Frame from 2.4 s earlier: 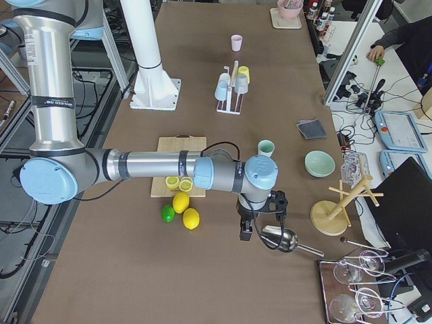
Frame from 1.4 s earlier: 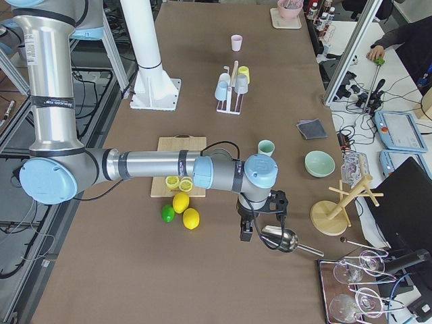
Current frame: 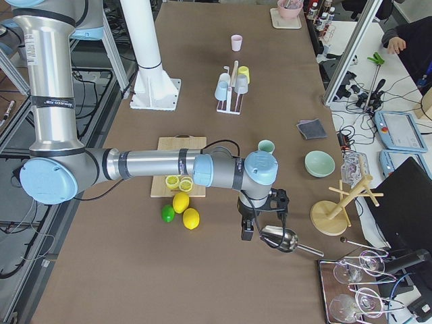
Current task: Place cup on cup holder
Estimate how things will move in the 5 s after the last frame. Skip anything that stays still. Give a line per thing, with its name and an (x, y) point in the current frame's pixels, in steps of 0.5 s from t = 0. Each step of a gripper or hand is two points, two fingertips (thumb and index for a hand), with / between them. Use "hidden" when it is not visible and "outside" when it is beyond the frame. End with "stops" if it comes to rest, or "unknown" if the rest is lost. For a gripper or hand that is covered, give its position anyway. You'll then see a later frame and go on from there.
robot's left gripper: outside outside outside outside outside outside/(241, 4) (245, 6)/(241, 14) (245, 12)/(241, 20) (244, 26)/(238, 33) (246, 28)/(241, 35) (248, 29)/(243, 37)
robot's right gripper: (245, 212)/(245, 237) (245, 212)/(245, 236) (246, 205)/(246, 229) (248, 183)/(248, 204) (248, 153)/(248, 171) (258, 141)/(261, 157) (275, 132)/(283, 146) (275, 132)/(284, 145) (274, 135)/(285, 147) (267, 142)/(279, 153) (262, 146)/(274, 157)

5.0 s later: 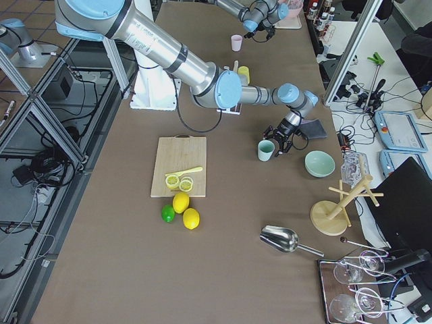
mint green cup: (266, 150) (265, 150) (265, 150) (271, 141) (279, 130) (287, 118) hidden hidden hidden hidden hidden
pink cup: (236, 43) (236, 43) (236, 43) hidden hidden hidden hidden hidden (257, 43) (244, 42) (230, 42)
robot's left gripper: (249, 29)/(243, 37) (245, 37)/(239, 45) (244, 40)/(237, 47) (243, 40)/(236, 46) (240, 41)/(232, 47) (240, 39)/(232, 45) (239, 39)/(232, 44) (243, 37)/(237, 42) (256, 41)/(251, 44) (254, 44)/(248, 46) (234, 46)/(226, 48)
robot's right gripper: (262, 146)/(274, 157) (259, 147)/(271, 158) (255, 150)/(267, 160) (257, 151)/(266, 159) (271, 136)/(281, 144) (280, 121)/(289, 129) (281, 119)/(291, 126) (288, 112)/(297, 119) (290, 98)/(299, 105) (282, 85)/(291, 93) (271, 71)/(280, 78)

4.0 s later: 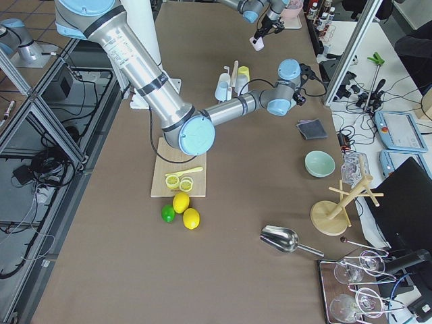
pink cup: (257, 43) (243, 42) (229, 42) (224, 43) (227, 46) (230, 49) (230, 52) (229, 55) (229, 58) (228, 60) (227, 65)
robot's left gripper: (257, 41)/(252, 44) (253, 45)/(247, 46) (233, 46)/(225, 47) (223, 41)/(214, 42) (224, 41)/(215, 44) (233, 47)/(225, 50) (236, 54)/(228, 58) (235, 56)/(227, 60) (233, 57)/(225, 61) (232, 60)/(224, 64) (233, 59)/(222, 64)
robot's right gripper: (290, 96)/(299, 104) (281, 83)/(290, 91) (269, 70)/(279, 77) (252, 64)/(262, 70) (246, 66)/(256, 72) (244, 69)/(254, 75) (243, 71)/(253, 77) (243, 71)/(255, 78) (248, 69)/(263, 78) (267, 70)/(282, 79) (278, 74)/(292, 85)

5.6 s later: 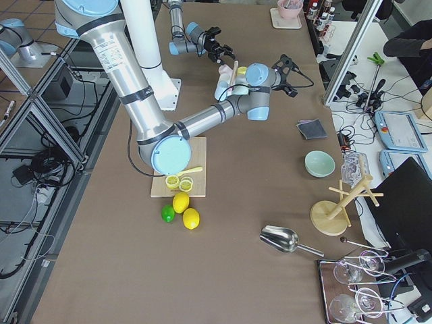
person's hand: (426, 45)/(421, 49) (426, 43)/(421, 47) (428, 44)/(424, 48) (427, 45)/(422, 50) (421, 55)/(418, 61) (415, 70)/(413, 77) stops
robot's left gripper: (234, 58)/(224, 64) (230, 52)/(221, 59) (235, 41)/(229, 48) (243, 19)/(242, 27) (240, 17)/(243, 25) (240, 13)/(243, 20) (243, 7)/(244, 14) outside/(244, 5) outside/(243, 2) stops
robot's right gripper: (281, 81)/(293, 94) (276, 103)/(285, 117) (270, 136)/(273, 150) (251, 165)/(250, 180) (243, 189)/(241, 210) (236, 210)/(231, 234) (241, 208)/(237, 232) (244, 209)/(240, 232) (242, 210)/(237, 234) stops

